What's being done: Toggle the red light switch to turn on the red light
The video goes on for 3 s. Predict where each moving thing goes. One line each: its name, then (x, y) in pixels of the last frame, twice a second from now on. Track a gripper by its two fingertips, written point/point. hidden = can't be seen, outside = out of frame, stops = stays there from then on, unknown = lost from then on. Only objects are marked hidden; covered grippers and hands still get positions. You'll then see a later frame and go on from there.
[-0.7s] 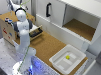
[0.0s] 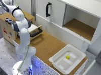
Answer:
gripper: (10, 13)/(4, 14) (7, 14)/(2, 15) (6, 14)/(4, 15) (6, 16)/(6, 16) (6, 16)/(6, 16) (5, 14)/(5, 14) (11, 12)/(6, 13)

